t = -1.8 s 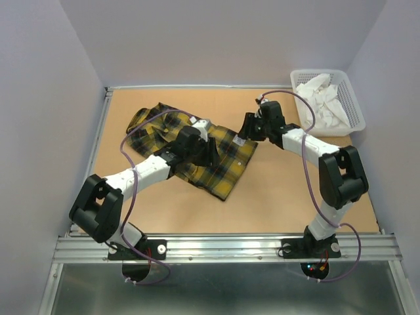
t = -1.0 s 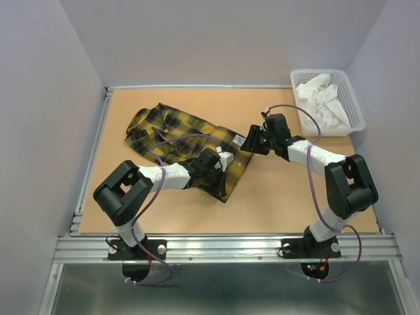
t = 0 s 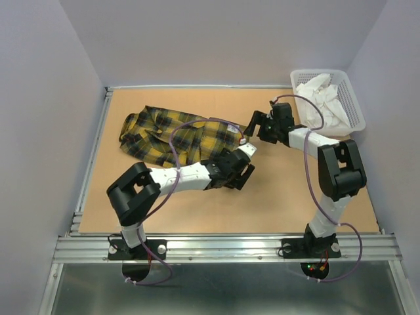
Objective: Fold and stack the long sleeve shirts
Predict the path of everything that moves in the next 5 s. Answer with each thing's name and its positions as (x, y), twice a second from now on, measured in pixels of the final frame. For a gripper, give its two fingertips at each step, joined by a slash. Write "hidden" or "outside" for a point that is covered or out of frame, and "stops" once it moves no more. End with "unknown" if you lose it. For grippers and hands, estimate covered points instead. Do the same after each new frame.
yellow and black plaid shirt: (185, 140) (185, 140) (185, 138) (183, 137) (185, 139) (185, 140) (191, 145) (215, 158) (229, 145) (227, 147) (218, 151)
robot's left gripper: (224, 168)/(240, 179) (226, 176)/(237, 185) (233, 182)/(234, 183) (230, 179)/(230, 179) (236, 175)/(236, 175) (240, 177)/(240, 177) (229, 160)/(246, 169) (162, 148)/(180, 143) (160, 169)/(175, 161) (175, 168)/(177, 167) (178, 166)/(179, 166)
robot's right gripper: (244, 133)/(259, 138) (266, 134)/(281, 144) (264, 144)/(278, 155) (255, 151)/(264, 164) (235, 144)/(241, 157) (226, 144)/(229, 150) (232, 154)/(232, 155) (253, 145)/(253, 145) (263, 121)/(263, 121) (262, 122)/(262, 122) (244, 122)/(244, 122)

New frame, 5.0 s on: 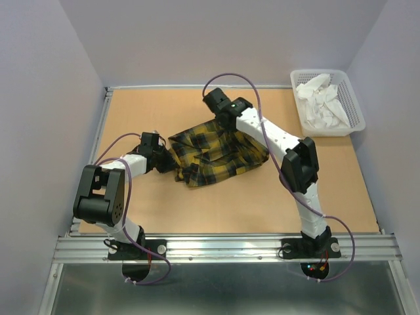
yellow and black plaid shirt: (218, 151) (205, 147) (200, 146) stops
robot's right gripper: (244, 122)/(244, 122) (220, 134)/(220, 133) (209, 130)/(209, 129) (202, 139)/(203, 137) (192, 141)/(200, 136) (189, 139)/(193, 136) (181, 139)/(191, 133) (186, 140)/(200, 132) (199, 173)/(211, 163) (207, 165)/(207, 165) (202, 164)/(202, 164)

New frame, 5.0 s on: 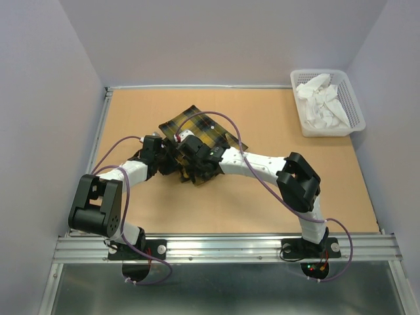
yellow and black plaid shirt: (201, 145) (200, 145) (199, 145) (199, 145) (199, 145) (197, 148) (196, 151) (197, 151) (198, 152) stops
robot's left gripper: (180, 167)/(181, 166) (181, 166)/(182, 166) (176, 170)/(184, 163) (157, 165)/(169, 154) (165, 114)/(174, 105) (173, 144)/(178, 139) (168, 156)/(172, 151) (168, 157)/(172, 153) (168, 158)/(172, 153) (172, 141)/(184, 136) (183, 155)/(193, 150)
robot's right gripper: (202, 164)/(202, 164) (197, 162)/(197, 162) (189, 167)/(198, 162) (210, 134)/(222, 132) (200, 148)/(208, 146) (195, 170)/(202, 168) (199, 174)/(205, 172) (210, 132)/(216, 132) (225, 154)/(230, 157) (221, 129)/(230, 132) (188, 128)/(196, 131)

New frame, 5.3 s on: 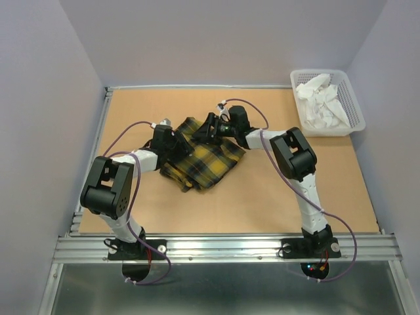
yellow and black plaid shirt: (201, 154) (204, 154) (205, 154) (211, 155) (215, 156) (216, 156) (214, 155) (212, 153) (210, 153) stops
robot's left gripper: (185, 156)/(194, 150) (186, 155)/(195, 150) (170, 150)/(177, 144) (176, 155)/(182, 150) (181, 157)/(187, 153) (182, 158)/(188, 153) (181, 158)/(187, 153) (178, 142)/(189, 136) (176, 135)/(187, 130) (178, 139)/(185, 135) (174, 132)/(182, 127)
robot's right gripper: (194, 136)/(202, 140) (214, 124)/(223, 130) (207, 114)/(215, 118) (182, 114)/(189, 116) (184, 123)/(192, 126) (194, 116)/(203, 122) (213, 108)/(222, 114) (219, 123)/(224, 124) (209, 177)/(209, 177) (210, 187)/(210, 187) (206, 188)/(209, 187)

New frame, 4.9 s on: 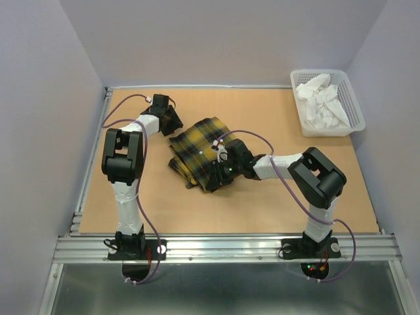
yellow and black plaid shirt: (208, 154) (210, 154) (211, 154) (209, 154) (206, 156) (204, 159) (205, 160) (198, 154) (191, 149) stops
robot's left gripper: (174, 132)/(182, 127) (172, 129)/(179, 124) (172, 144)/(177, 141) (171, 148)/(187, 139) (178, 145)/(191, 141) (170, 125)/(189, 121) (161, 176)/(174, 170) (157, 158)/(166, 153) (145, 133)/(162, 128) (207, 143)/(224, 154) (220, 165)/(233, 178)
robot's right gripper: (206, 187)/(209, 187) (219, 152)/(229, 150) (243, 142)/(253, 143) (241, 152)/(251, 153) (238, 171)/(239, 171) (210, 182)/(222, 178) (236, 139)/(246, 139) (238, 155)/(240, 155) (229, 151)/(238, 151) (252, 126)/(272, 130) (271, 136)/(291, 143)

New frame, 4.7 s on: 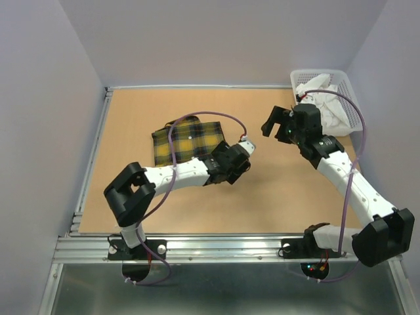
yellow and black plaid shirt: (190, 148) (190, 148) (188, 146) (185, 144) (182, 144) (183, 146) (185, 148) (188, 152) (212, 155) (246, 135) (278, 110)
robot's left gripper: (216, 158)/(231, 172) (219, 165)/(232, 177) (223, 165)/(228, 170) (220, 165)/(220, 165) (215, 168)/(215, 168) (217, 170)/(217, 170) (218, 165)/(218, 165) (223, 169)/(224, 169) (195, 142)/(213, 145) (152, 154)/(171, 151) (150, 154)/(169, 149)
robot's right gripper: (263, 126)/(284, 132) (272, 137)/(293, 144) (272, 139)/(291, 147) (265, 143)/(283, 152) (244, 145)/(259, 157) (225, 140)/(235, 152) (201, 143)/(212, 154) (206, 152)/(207, 152) (226, 153)/(226, 153) (258, 127)/(258, 127) (295, 81)/(295, 81)

